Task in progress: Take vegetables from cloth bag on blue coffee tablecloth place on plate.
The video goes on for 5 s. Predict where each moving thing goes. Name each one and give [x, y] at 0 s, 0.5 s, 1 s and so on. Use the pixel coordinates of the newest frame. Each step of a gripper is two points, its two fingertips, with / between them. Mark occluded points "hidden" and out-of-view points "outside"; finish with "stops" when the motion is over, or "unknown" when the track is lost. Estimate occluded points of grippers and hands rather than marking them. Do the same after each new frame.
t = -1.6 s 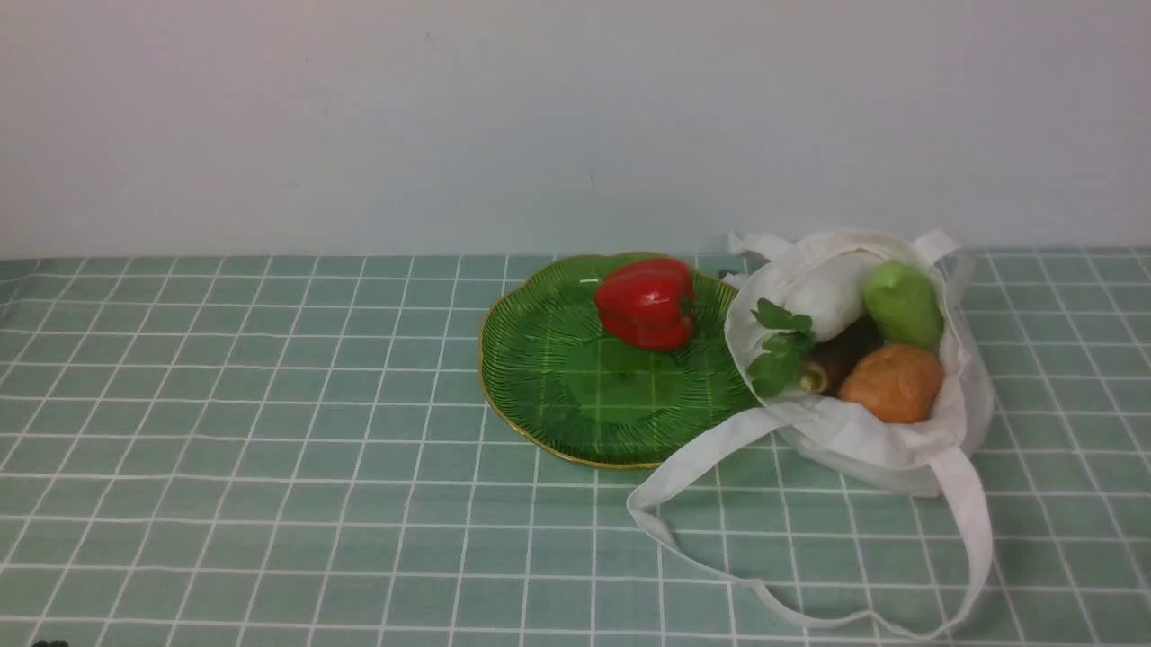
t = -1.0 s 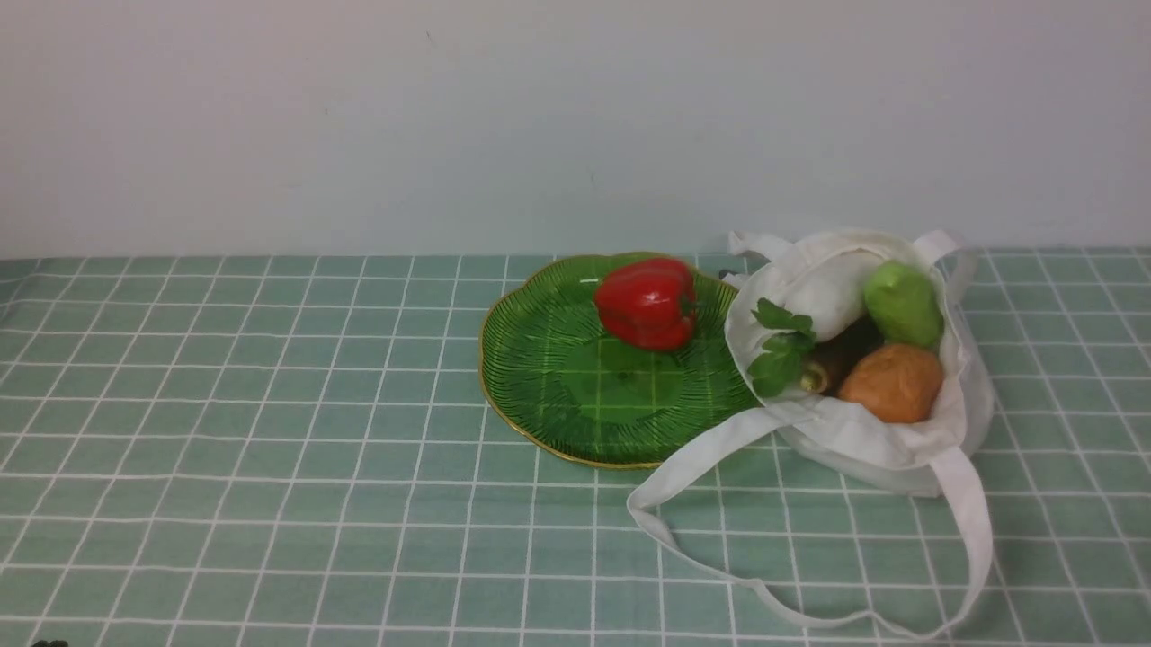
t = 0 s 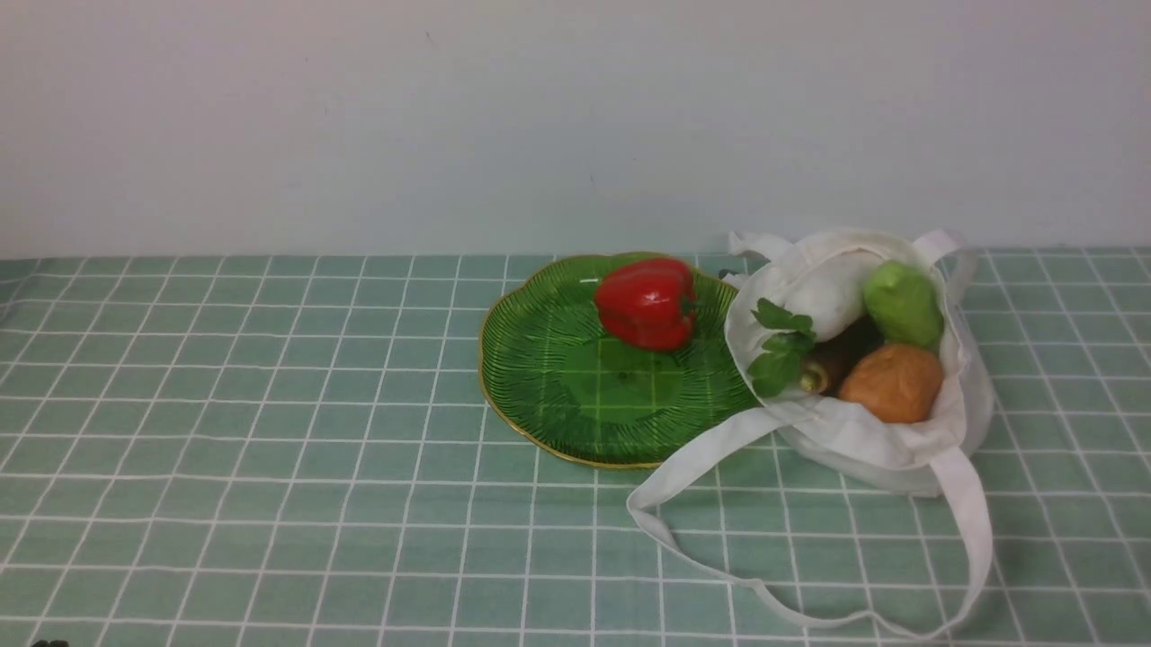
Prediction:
light green cucumber: [905, 311] [905, 311] [905, 311] [905, 311] [905, 311] [904, 311] [905, 303] [911, 251] [812, 182] [607, 320] [604, 354]
robot's right gripper: outside outside outside [993, 358]/[993, 358] [929, 267]/[940, 263] [861, 318]/[918, 271] [877, 291]/[902, 266] [918, 237]/[946, 211] [803, 130]/[838, 119] [606, 304]/[631, 280] [589, 301]/[652, 241]

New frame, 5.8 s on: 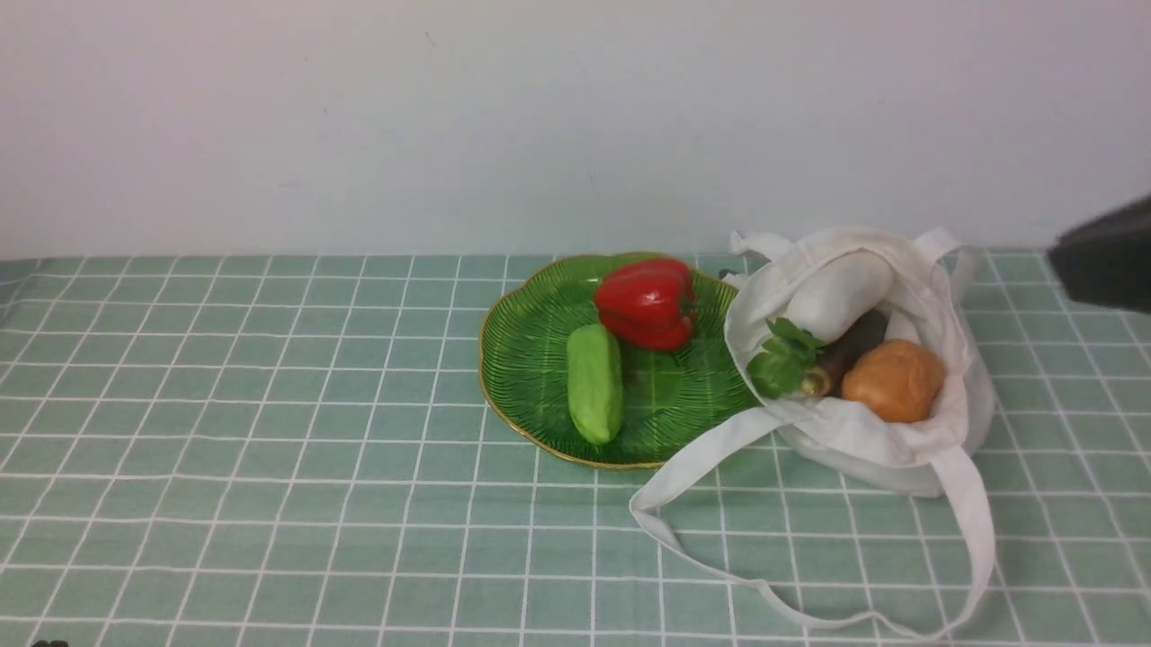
robot's right gripper: [1069, 259]/[1070, 257] [1147, 450]/[1147, 449] [1081, 475]/[1081, 475] [1073, 509]/[1073, 509] [1083, 505]/[1083, 505] outside outside outside outside stops

